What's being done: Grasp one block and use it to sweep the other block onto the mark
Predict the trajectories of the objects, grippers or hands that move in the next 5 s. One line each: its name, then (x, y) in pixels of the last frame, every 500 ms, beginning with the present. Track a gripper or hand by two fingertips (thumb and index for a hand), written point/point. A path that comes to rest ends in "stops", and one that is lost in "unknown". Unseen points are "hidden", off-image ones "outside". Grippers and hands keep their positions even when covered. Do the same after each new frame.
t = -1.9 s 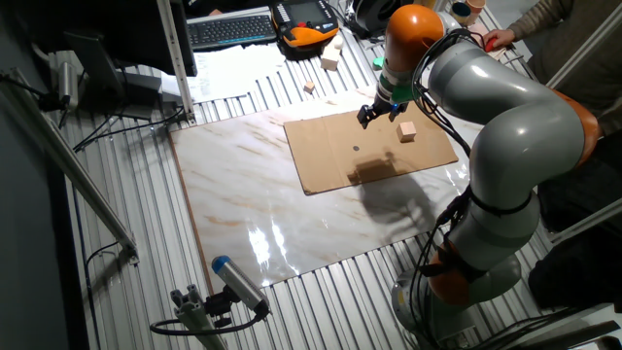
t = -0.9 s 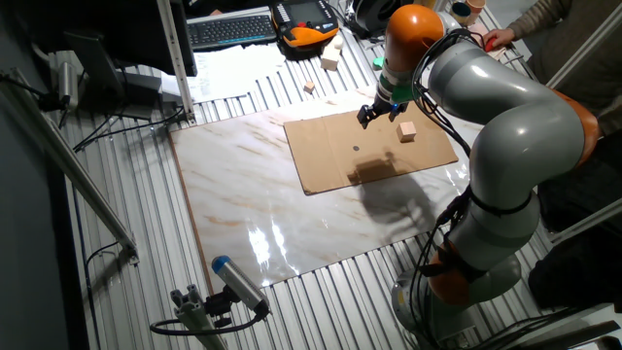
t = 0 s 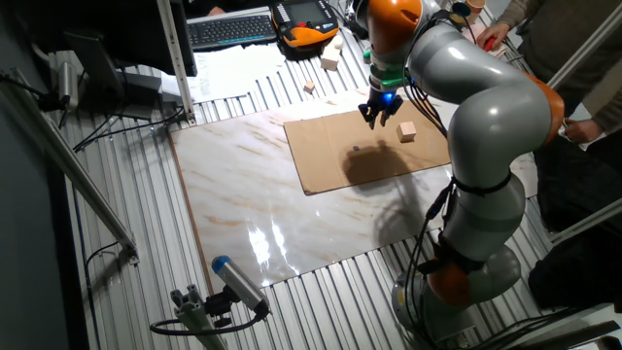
wooden cube: (406, 131) (406, 131) (406, 131) (406, 131) (406, 131) (406, 131) (405, 131) (386, 128) (377, 122) (370, 115) (365, 112)
red-handled tool: (482, 53) (481, 54) (480, 54) (480, 55) (478, 56) (473, 67) (436, 110) (410, 117) (398, 117) (397, 111) (398, 109)
hand on the left: (493, 47)/(479, 45) (492, 49)/(479, 45) (491, 52)/(480, 46) (491, 52)/(480, 46) (489, 52)/(478, 45) (490, 62)/(479, 56) (460, 95)/(449, 89) (434, 103)/(425, 98) (422, 102)/(412, 96) stops
gripper: (370, 126)/(381, 124) (375, 125)/(376, 125) (375, 125)/(375, 125) (375, 125)/(375, 125) (375, 125)/(375, 125) (374, 124)/(380, 124) (379, 122)/(394, 120) (389, 118)/(402, 117) (382, 115)/(395, 114) (366, 113)/(382, 113) (365, 111)/(384, 111)

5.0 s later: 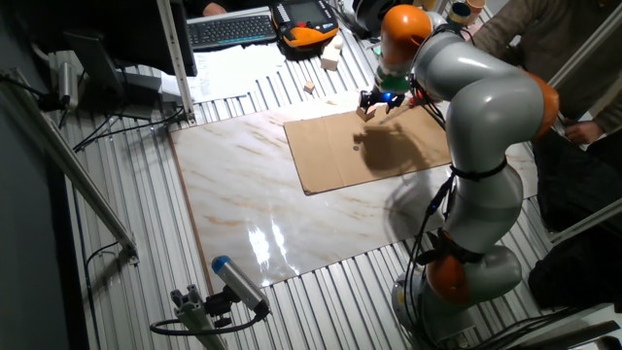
red-handled tool: (398, 109) (452, 69) (476, 51) (476, 53) stops
hand on the left: (421, 98)/(412, 92) (468, 61)/(457, 56) (488, 44)/(477, 40) (489, 47)/(478, 43) stops
gripper: (365, 111)/(384, 111) (365, 110)/(384, 112) (365, 110)/(384, 112) (364, 108)/(383, 110) (362, 98)/(381, 101) (362, 93)/(380, 98) (361, 94)/(379, 101) (360, 98)/(377, 105) (360, 99)/(376, 107) stops

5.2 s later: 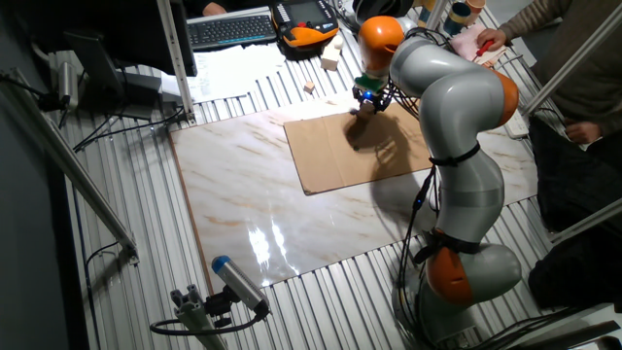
hand on the right: (567, 124)/(566, 131) (567, 122)/(565, 129) outside outside outside outside (570, 91)/(566, 100) (560, 120)/(557, 127) stops
gripper: (361, 105)/(373, 111) (360, 107)/(372, 112) (360, 110)/(371, 115) (357, 114)/(369, 119) (355, 117)/(367, 122) stops

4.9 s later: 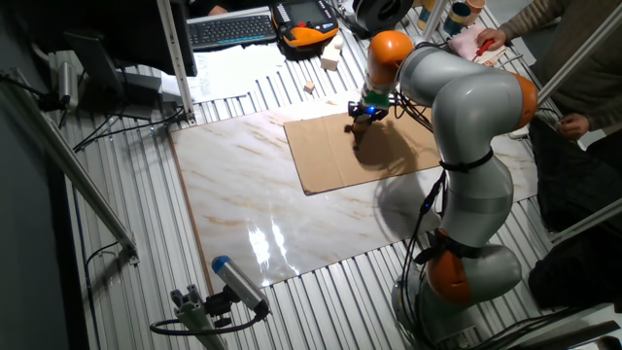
wooden cube: (362, 123) (362, 123) (362, 123) (362, 123) (362, 123) (360, 124) (359, 127) (357, 132) (357, 137) (355, 142) (354, 144)
gripper: (354, 120)/(367, 122) (354, 120)/(367, 122) (354, 120)/(367, 122) (354, 120)/(367, 122) (353, 120)/(366, 122) (352, 122)/(365, 124) (351, 124)/(364, 127) (349, 129)/(362, 131) (350, 133)/(363, 136) (348, 139)/(361, 141) (349, 142)/(362, 145)

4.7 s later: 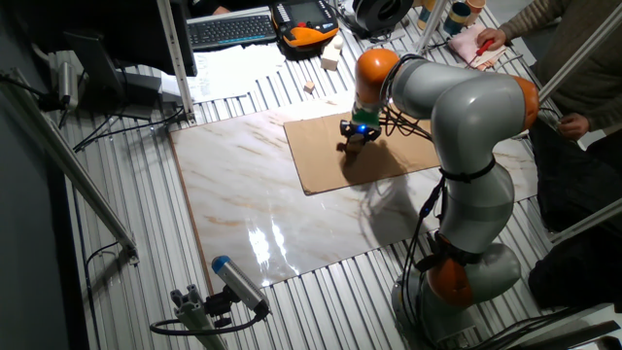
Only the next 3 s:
gripper: (348, 140)/(361, 143) (349, 142)/(362, 145) (348, 143)/(361, 146) (347, 138)/(364, 143) (351, 130)/(371, 134) (364, 124)/(375, 126) (371, 128)/(372, 128)

